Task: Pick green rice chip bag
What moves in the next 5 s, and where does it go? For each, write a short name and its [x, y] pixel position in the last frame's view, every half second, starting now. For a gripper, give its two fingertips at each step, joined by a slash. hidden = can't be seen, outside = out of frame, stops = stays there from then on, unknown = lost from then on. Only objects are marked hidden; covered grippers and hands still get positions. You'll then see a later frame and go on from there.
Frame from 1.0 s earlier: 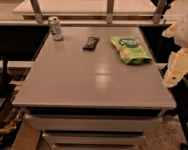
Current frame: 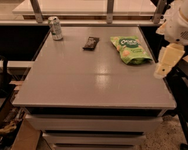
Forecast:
green rice chip bag: [131, 50] [131, 50] [131, 50] [131, 50] [131, 50] [131, 50] [131, 50] [131, 48] [130, 45] [130, 40] [129, 35]
robot gripper: [158, 76]/[157, 32] [148, 70]/[149, 28] [139, 63]/[140, 24] [132, 58]/[134, 23] [129, 60]/[133, 27] [127, 61]/[132, 31] [126, 61]/[131, 39] [127, 59]/[130, 45] [126, 53]/[129, 46] [127, 44]/[128, 38] [129, 36]/[127, 30]

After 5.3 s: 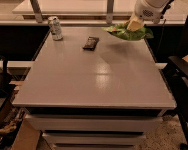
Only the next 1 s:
green rice chip bag: [129, 32] [129, 26] [129, 20]
robot gripper: [129, 30]/[127, 25] [130, 24]/[127, 19] [131, 18]/[127, 13]

